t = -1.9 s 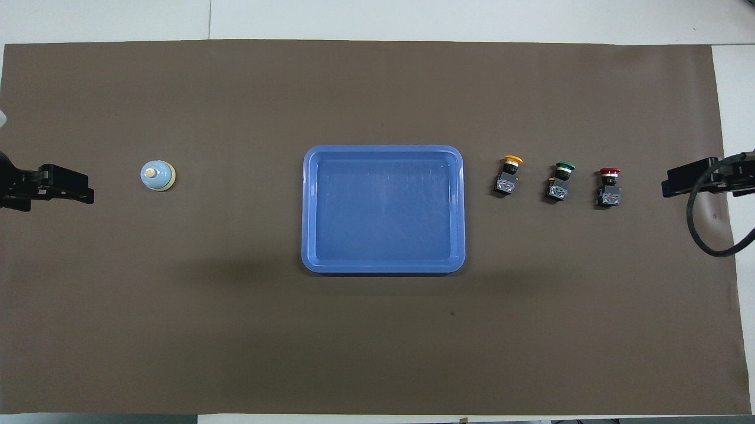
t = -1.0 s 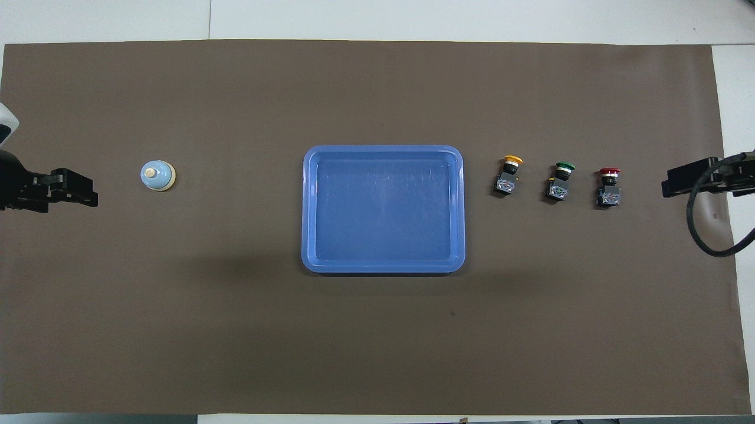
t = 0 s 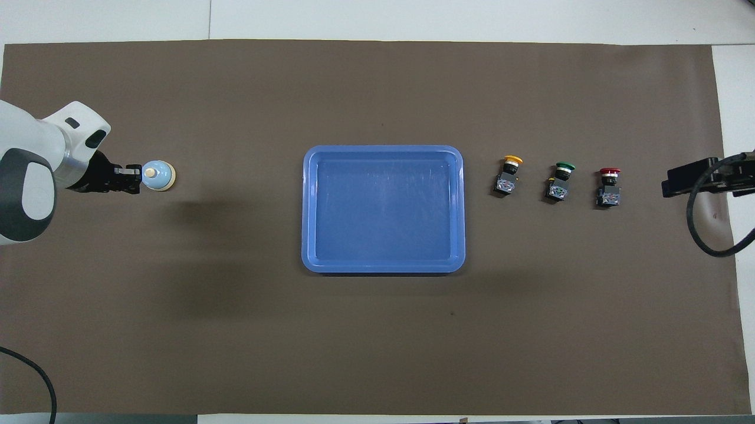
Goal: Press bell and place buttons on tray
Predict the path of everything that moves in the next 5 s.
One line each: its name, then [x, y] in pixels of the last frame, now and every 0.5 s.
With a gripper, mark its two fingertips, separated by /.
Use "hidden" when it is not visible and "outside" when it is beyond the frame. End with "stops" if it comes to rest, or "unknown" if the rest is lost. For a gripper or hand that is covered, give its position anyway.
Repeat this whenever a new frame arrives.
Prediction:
robot's left gripper: [138, 183]/[138, 183] [142, 179]/[141, 180] [141, 172]/[140, 172] [143, 169]/[142, 169] [143, 166]/[143, 166] [127, 157]/[127, 157] [102, 164]/[62, 169] [70, 189]/[6, 195] [72, 194]/[9, 200] [76, 200]/[13, 206] [82, 202]/[21, 207]
robot's right gripper: [736, 188]/[669, 188] [734, 188]/[668, 188] [736, 188]/[669, 188] [736, 189]/[669, 189] [736, 189]/[669, 189] [736, 189]/[669, 189] [734, 190]/[668, 191] [692, 196]/[629, 196] [613, 189]/[560, 184] [559, 179]/[515, 173] [529, 179]/[489, 172]

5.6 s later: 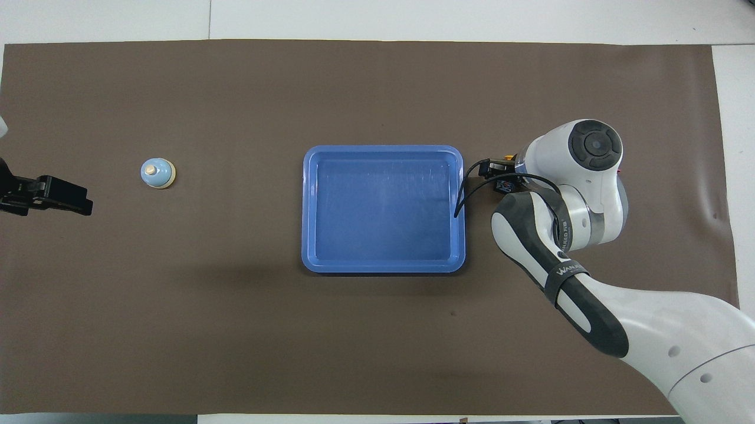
yellow push button: [508, 175] [507, 174] [507, 173] [451, 170] [426, 197] [426, 204] stops
robot's right gripper: [525, 179]/[489, 173] [514, 176]/[496, 172] [515, 173]/[497, 168] [460, 173]/[440, 169] [436, 199]/[417, 196] [436, 205]/[415, 202] [464, 200]/[422, 190] [567, 176]/[522, 164] [589, 184]/[549, 171] [576, 188]/[540, 176] [564, 185]/[547, 179]

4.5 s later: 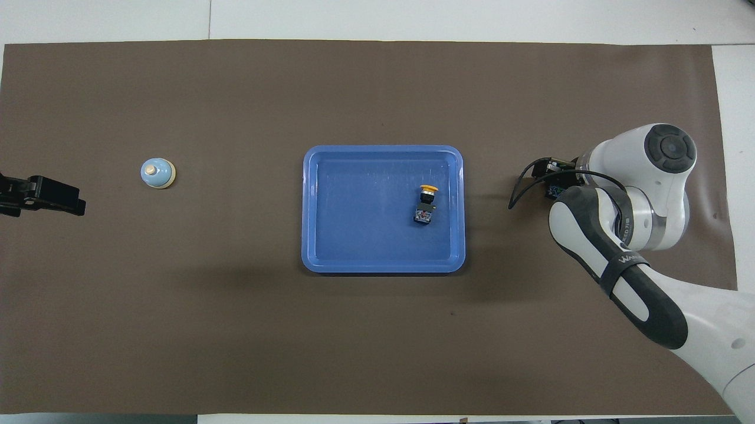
green push button: [560, 181] [559, 181] [537, 175] [464, 176] [399, 203] hidden hidden [388, 212] stops
robot's right gripper: [576, 188]/[540, 176] [564, 185]/[547, 179] [550, 178]/[532, 173] [470, 181]/[450, 176] [404, 208]/[385, 204] [394, 214]/[376, 211] [405, 216]/[372, 207] [492, 188]/[449, 169] [598, 174]/[551, 162] [637, 190]/[593, 184] [631, 193]/[589, 189]

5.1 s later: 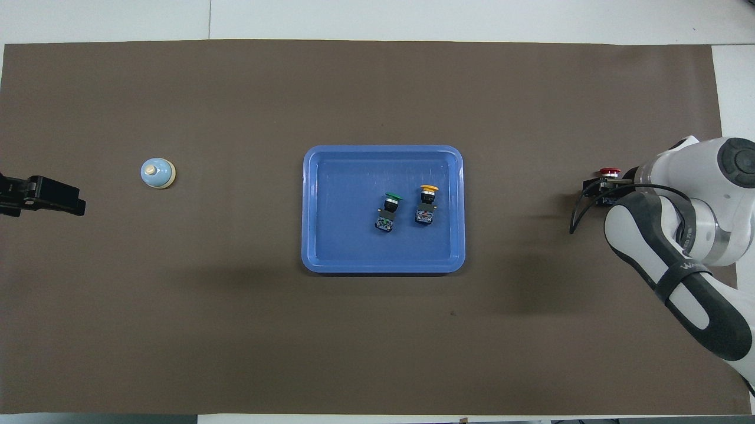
red push button: [609, 187] [608, 187] [605, 186] [565, 173] [454, 178] hidden hidden hidden hidden [350, 214] [350, 214]
robot's right gripper: [630, 194]/[589, 190] [617, 194]/[594, 192] [612, 193]/[594, 192] [548, 172]/[528, 172] [443, 192]/[423, 191] [376, 210]/[357, 208] [361, 216]/[344, 215] [366, 222]/[339, 220] [399, 209]/[356, 203] [473, 185]/[425, 173] [574, 174]/[521, 170]

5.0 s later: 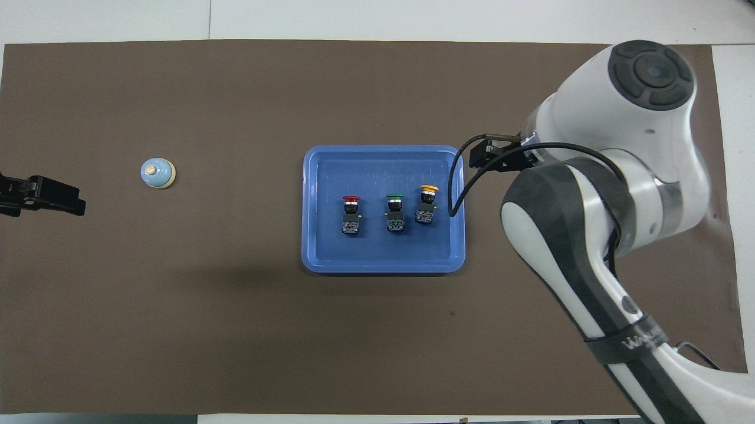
robot's left gripper: [75, 207]/[14, 209] [75, 207]/[14, 209] [75, 207]/[14, 209] [75, 207]/[14, 209] [75, 207]/[14, 209] [75, 207]/[14, 209] [75, 207]/[14, 209] [80, 191]/[42, 192] [118, 168]/[118, 168] [129, 159]/[129, 159] [135, 160]/[135, 160]
robot's right gripper: [569, 174]/[516, 170] [668, 192]/[608, 192] [741, 205]/[674, 204] [746, 202]/[677, 202] stops

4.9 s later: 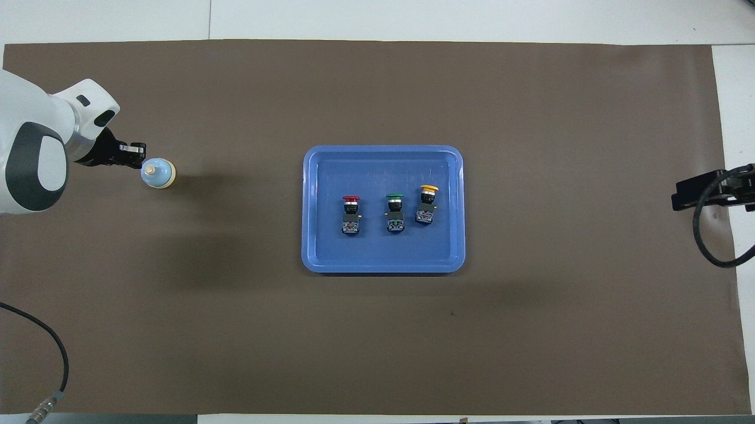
robot's left gripper: [135, 160]/[135, 160] [137, 162]/[137, 162] [142, 164]/[141, 164] [145, 166]/[145, 166] [131, 154]/[130, 154] [92, 148]/[57, 149] [68, 176]/[5, 180] [68, 181]/[6, 187] [73, 193]/[11, 198] [75, 197]/[13, 203] [77, 200]/[15, 204]

